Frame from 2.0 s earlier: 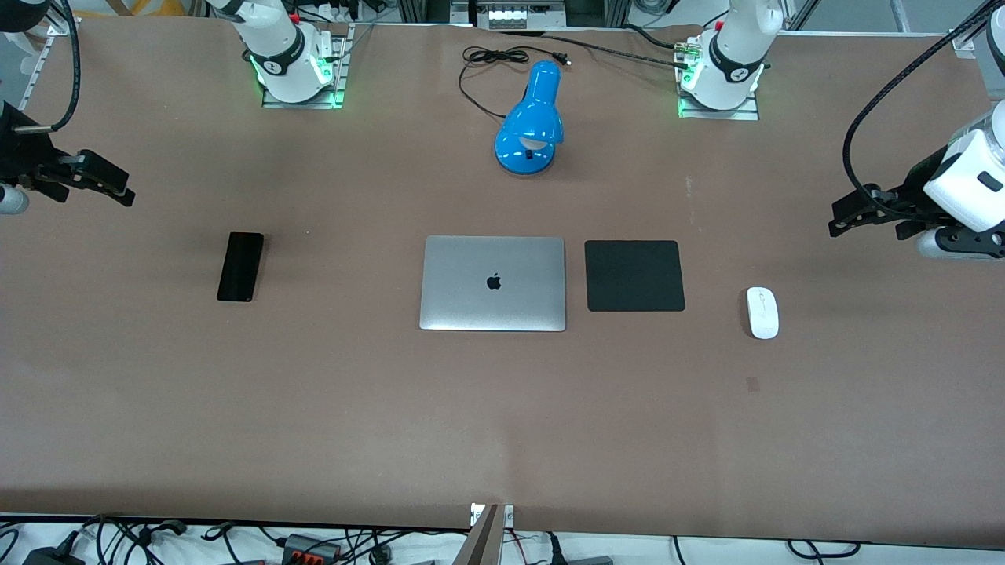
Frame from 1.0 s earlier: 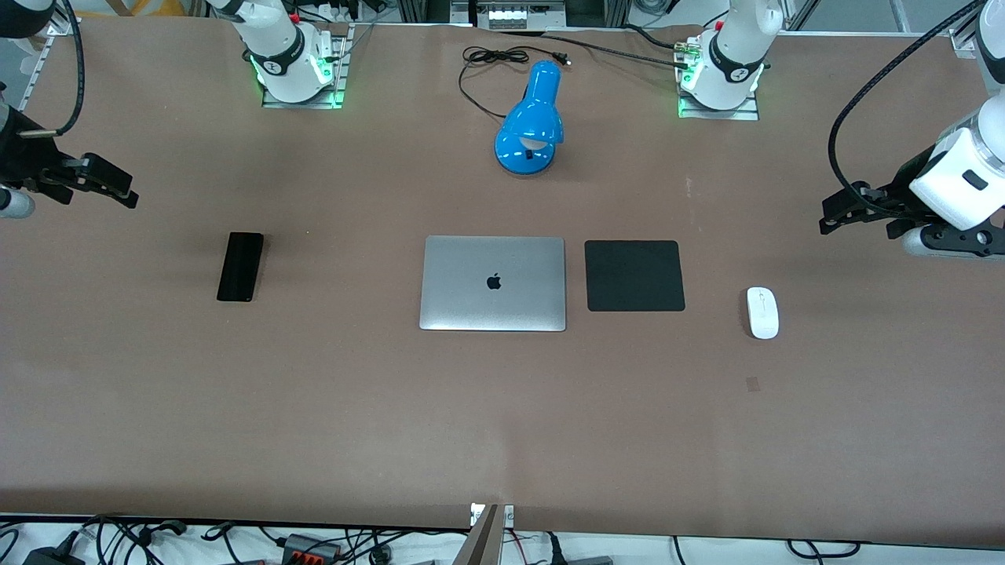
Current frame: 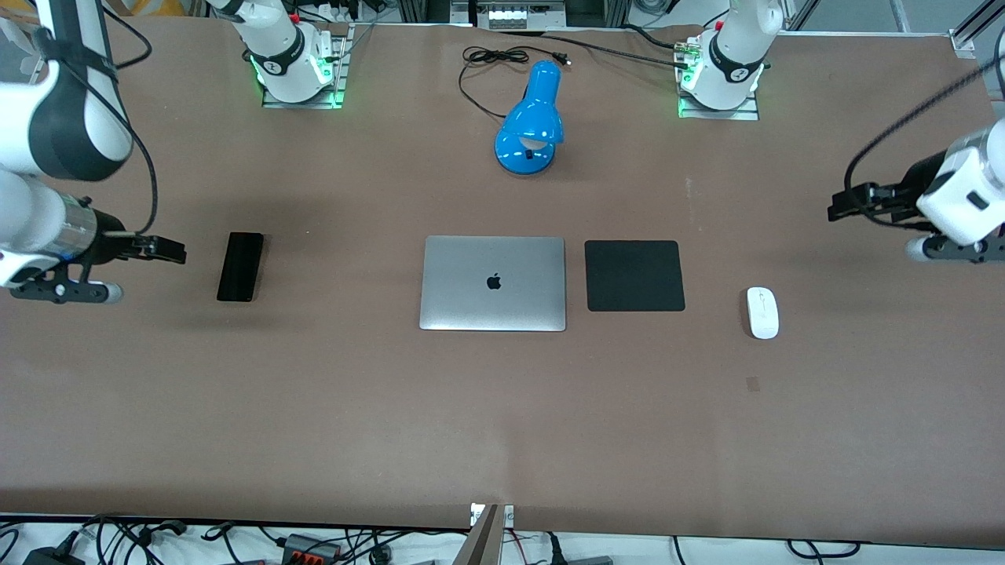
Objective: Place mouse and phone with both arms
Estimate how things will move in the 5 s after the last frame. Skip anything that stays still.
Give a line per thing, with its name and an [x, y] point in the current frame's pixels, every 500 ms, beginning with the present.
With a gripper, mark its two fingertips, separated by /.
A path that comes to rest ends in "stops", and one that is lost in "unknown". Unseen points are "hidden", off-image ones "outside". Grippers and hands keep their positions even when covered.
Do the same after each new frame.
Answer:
black phone: [240, 267] [240, 267] [240, 267] [240, 267] [240, 267] [240, 267] [240, 267] [248, 269] [262, 273] [277, 278] [312, 280]
white computer mouse: [762, 312] [762, 312] [762, 312] [762, 312] [762, 312] [762, 312] [764, 313] [767, 312] [772, 307] [777, 303] [749, 290]
robot's left gripper: [831, 215]/[889, 216] [808, 251]/[861, 250] [764, 299]/[809, 300] [742, 301]/[784, 302] [744, 314]/[785, 315] [744, 317]/[781, 318] [748, 319]/[774, 320] [750, 321]/[776, 322] [758, 320]/[785, 321] [765, 311]/[794, 314] [732, 301]/[763, 302]
robot's right gripper: [130, 255]/[181, 258] [164, 273]/[211, 276] [195, 277]/[236, 280] [208, 272]/[248, 275] [217, 269]/[255, 272] [219, 269]/[257, 272] [221, 266]/[259, 269] [226, 264]/[257, 266] [226, 259]/[257, 262] [226, 277]/[260, 278] [308, 280]/[341, 279]

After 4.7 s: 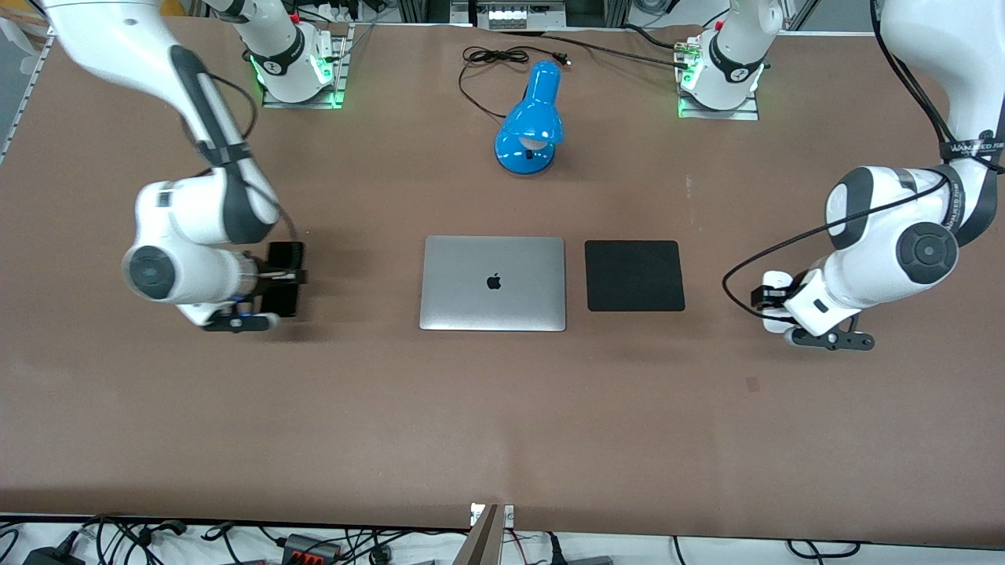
black phone: [283, 279] [335, 280] [372, 279] [384, 276] [390, 275] stops
white computer mouse: [779, 301] [726, 282] [696, 272] hidden [634, 267] stops
robot's left gripper: [758, 306]/[788, 309] [709, 292]/[740, 294] [656, 273]/[685, 274] [626, 269]/[653, 269] [618, 270]/[644, 269] [615, 273]/[651, 271] [624, 286]/[667, 282] [642, 275]/[688, 267] [687, 271]/[741, 266] [753, 272]/[813, 269] [812, 257]/[869, 255]
robot's right gripper: [268, 278]/[301, 278] [326, 282]/[358, 282] [358, 276]/[390, 277] [369, 274]/[401, 274] [375, 273]/[406, 272] [367, 286]/[407, 285] [322, 292]/[367, 292] [210, 300]/[262, 300] [92, 287]/[155, 289] [35, 278]/[102, 281] [41, 268]/[108, 266]

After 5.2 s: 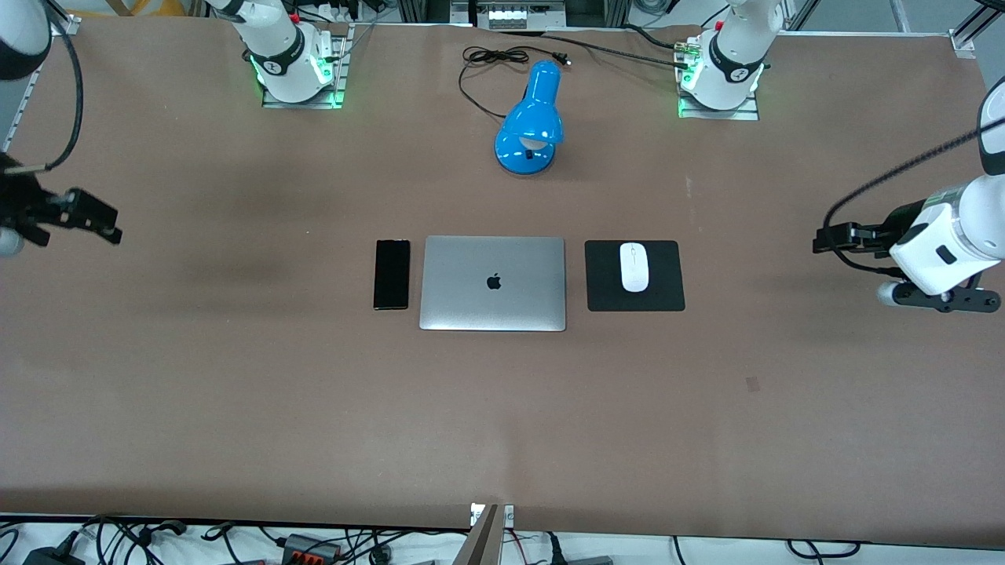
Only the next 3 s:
robot's left gripper: [816, 247]/[872, 251] [815, 215]/[878, 221] [818, 233]/[881, 235] [815, 225]/[878, 227] stops
robot's right gripper: [50, 241]/[116, 239] [76, 209]/[138, 207] [68, 202]/[129, 200] stops

